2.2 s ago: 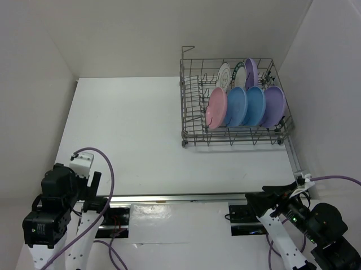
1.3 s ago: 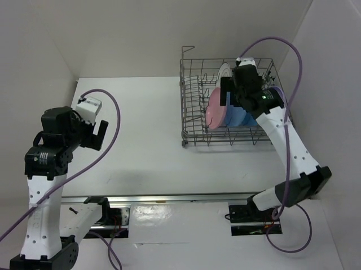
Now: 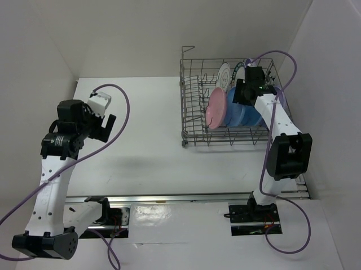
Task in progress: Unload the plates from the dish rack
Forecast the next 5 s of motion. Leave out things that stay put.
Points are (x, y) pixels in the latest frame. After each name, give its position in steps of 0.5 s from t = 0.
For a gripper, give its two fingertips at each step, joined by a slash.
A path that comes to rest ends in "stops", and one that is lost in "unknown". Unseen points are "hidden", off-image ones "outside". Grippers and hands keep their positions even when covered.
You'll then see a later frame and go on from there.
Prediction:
blue plate: (235, 107) (238, 104) (218, 82) (186, 90) (160, 111) (157, 114) (148, 115) (146, 131) (145, 136) stops
robot's left gripper: (89, 119)/(109, 128) (87, 121)/(108, 130) (90, 120)/(110, 129) (125, 107)/(138, 118) (135, 117)/(146, 123) (142, 121)/(142, 121) (132, 123)/(133, 123) (130, 137)/(131, 136) (127, 140)/(132, 139) (118, 139)/(133, 137) (105, 109)/(124, 110)
robot's right gripper: (236, 101)/(244, 102) (242, 103)/(246, 103) (243, 74)/(246, 75) (183, 96)/(186, 95) (171, 105)/(173, 104) (168, 109)/(170, 109) (168, 104)/(181, 103) (190, 90)/(207, 90) (195, 100)/(212, 100) (197, 105)/(216, 105) (229, 92)/(248, 96)

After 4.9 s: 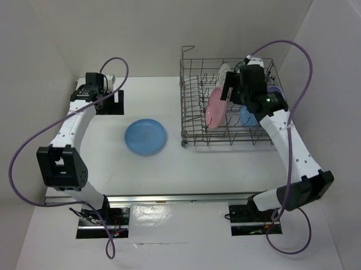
pink plate: (216, 108) (216, 108) (214, 105) (214, 90) (191, 81) (168, 106) (163, 112) (159, 116) (147, 126) (143, 134) (143, 133)
robot's left gripper: (106, 114)/(124, 113) (106, 113)/(124, 117) (105, 115)/(123, 120) (105, 115)/(123, 120) (135, 111)/(146, 121) (142, 116)/(150, 124) (145, 117)/(150, 121) (142, 120)/(144, 121) (126, 128)/(128, 128) (128, 137)/(129, 137) (122, 135)/(131, 135)
robot's right gripper: (225, 94)/(244, 97) (218, 98)/(234, 99) (220, 110)/(223, 110) (227, 86)/(231, 86) (196, 86)/(199, 85) (174, 110)/(176, 109) (171, 116)/(173, 116) (166, 118)/(170, 116) (176, 106)/(188, 104) (184, 100)/(199, 98) (184, 103)/(199, 99)

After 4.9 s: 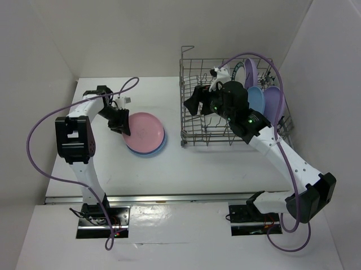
blue plate: (253, 107) (253, 107) (253, 107) (253, 107) (248, 103) (210, 83) (168, 106) (157, 113) (151, 115) (145, 124) (141, 133)
robot's left gripper: (126, 135)/(130, 134) (119, 133)/(131, 134) (121, 131)/(132, 133) (121, 131)/(133, 133) (121, 129)/(132, 132) (122, 119)/(134, 121) (133, 110)/(143, 118) (139, 117)/(144, 120) (136, 121)/(138, 121) (131, 129)/(132, 129) (125, 137)/(127, 137)
robot's right gripper: (185, 102)/(199, 99) (185, 103)/(200, 100) (252, 86)/(270, 91) (252, 105)/(267, 109) (260, 110)/(263, 110) (249, 71)/(253, 71) (179, 111)/(180, 111) (169, 117)/(170, 116) (160, 123)/(165, 121) (164, 120)/(176, 116) (170, 103)/(184, 98)

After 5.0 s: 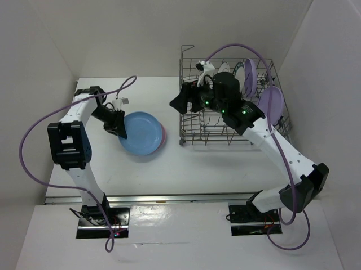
purple plate: (270, 107) (270, 107) (270, 107) (270, 107) (270, 107) (270, 107) (270, 107) (271, 105) (273, 93) (234, 66) (174, 92)
robot's left gripper: (125, 137)/(127, 137) (127, 137)/(130, 137) (121, 135)/(132, 137) (122, 132)/(132, 134) (122, 134)/(133, 138) (124, 136)/(134, 140) (126, 127)/(138, 131) (127, 125)/(138, 130) (127, 121)/(139, 125) (133, 118)/(144, 122) (132, 103)/(142, 108)
robot's right gripper: (170, 103)/(184, 98) (174, 103)/(188, 98) (175, 104)/(189, 99) (220, 86)/(238, 89) (216, 93)/(233, 95) (224, 91)/(242, 94) (269, 96)/(286, 103) (285, 110)/(285, 110) (285, 101)/(287, 101) (266, 68)/(268, 68) (186, 98)/(188, 97)

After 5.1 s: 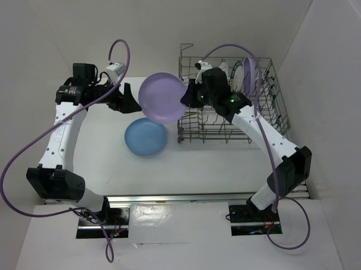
purple plate: (163, 98) (154, 104) (146, 114) (143, 126) (142, 133) (144, 133) (142, 135) stops
robot's left gripper: (132, 104)/(142, 108) (133, 108)/(139, 110) (129, 116)/(130, 117) (122, 128)/(123, 128) (127, 137)/(128, 137) (126, 134)/(131, 135) (119, 131)/(132, 134) (119, 128)/(132, 133) (122, 122)/(135, 127) (122, 116)/(135, 121) (122, 116)/(136, 121)
robot's right gripper: (182, 100)/(183, 100) (171, 107)/(172, 107) (161, 118)/(166, 118) (160, 112)/(173, 110) (173, 102)/(188, 99) (174, 103)/(188, 100) (174, 103)/(189, 100) (180, 101)/(196, 98) (251, 64)/(265, 69) (248, 77)/(258, 80) (255, 79)/(258, 80)

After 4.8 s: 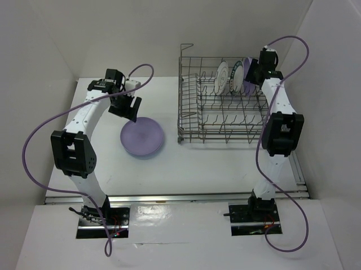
purple plate: (249, 76) (248, 75) hidden (242, 44) (174, 90) (152, 110) (149, 112) (137, 120) (140, 132) (141, 135) (141, 135)
robot's left gripper: (123, 116)/(136, 121) (123, 117)/(136, 121) (124, 116)/(137, 120) (126, 113)/(139, 117) (134, 98)/(146, 106) (138, 109)/(141, 110) (136, 111)/(138, 111) (124, 119)/(126, 119) (126, 130)/(131, 130) (119, 131)/(131, 135) (118, 131)/(130, 137)
robot's right gripper: (249, 79)/(257, 81) (257, 79)/(259, 79) (268, 64)/(270, 64) (258, 46)/(259, 46) (191, 95)/(192, 95) (172, 111)/(172, 111) (165, 111)/(171, 110) (166, 100)/(177, 96) (168, 100)/(179, 96) stops

